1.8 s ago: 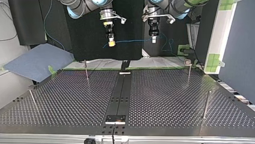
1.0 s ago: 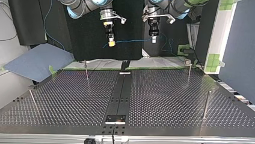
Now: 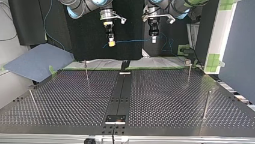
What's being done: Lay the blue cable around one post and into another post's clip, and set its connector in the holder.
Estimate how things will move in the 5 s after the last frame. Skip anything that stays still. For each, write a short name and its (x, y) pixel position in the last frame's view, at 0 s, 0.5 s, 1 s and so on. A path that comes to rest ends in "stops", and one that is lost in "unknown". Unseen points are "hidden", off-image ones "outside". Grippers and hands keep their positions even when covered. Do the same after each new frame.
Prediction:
blue cable: (147, 40) (147, 40) (147, 40) (147, 40) (148, 39) (150, 38) (152, 37) (154, 37) (154, 40) (153, 48) (151, 57)
robot's left gripper: (153, 42) (153, 42) (153, 42) (153, 42) (153, 42) (153, 42) (155, 40) (162, 40) (164, 46) (167, 53) (176, 57)
robot's right gripper: (112, 44) (112, 44) (112, 44) (112, 44) (112, 44) (120, 37) (120, 37) (120, 37) (124, 36) (122, 46) (108, 62)

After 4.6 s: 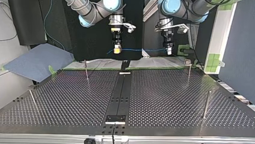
blue cable: (152, 51) (151, 59) (155, 64) (161, 68) (169, 72) (174, 78) (181, 85) (190, 93) (190, 97) (186, 99) (182, 100)
robot's left gripper: (169, 54) (177, 60) (184, 66) (197, 74) (216, 79) (219, 86) (235, 98) (248, 110) (244, 113) (238, 112) (228, 110)
robot's right gripper: (118, 51) (105, 64) (112, 68) (119, 71) (123, 73) (124, 78) (129, 82) (135, 87) (139, 91) (139, 93) (133, 97)

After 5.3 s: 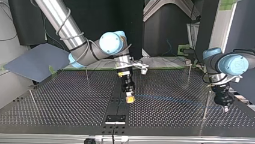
blue cable: (178, 101) (171, 104) (168, 106) (167, 106) (165, 103) (163, 101) (160, 97) (159, 91) (157, 85) (155, 80) (153, 76)
robot's left gripper: (225, 111) (216, 110) (214, 108) (215, 104) (211, 106) (210, 105) (208, 105) stops
robot's right gripper: (130, 98) (119, 102) (115, 101) (113, 100) (107, 94) (102, 87) (92, 78) (90, 65) (88, 55) (86, 44) (79, 43)

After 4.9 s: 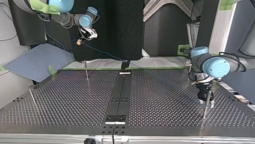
blue cable: (153, 76) (153, 76) (153, 76) (151, 78) (150, 80) (152, 80) (155, 77) (156, 76) (158, 74) (160, 72) (161, 72)
robot's left gripper: (207, 105) (207, 105) (207, 105) (207, 105) (206, 105) (207, 105) (207, 105) (208, 104) (207, 97) (209, 101) (205, 102)
robot's right gripper: (81, 42) (77, 48) (80, 51) (75, 48) (71, 50) (77, 48) (80, 49) (81, 50) (85, 50) (89, 50) (89, 50)

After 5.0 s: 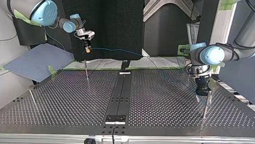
robot's left gripper: (205, 102) (207, 99) (208, 95) (228, 88) (240, 92) (253, 104) (246, 114) (222, 118) (218, 108) (223, 98) (215, 90)
robot's right gripper: (89, 50) (90, 50) (90, 50) (91, 50) (91, 50) (90, 49) (85, 48) stops

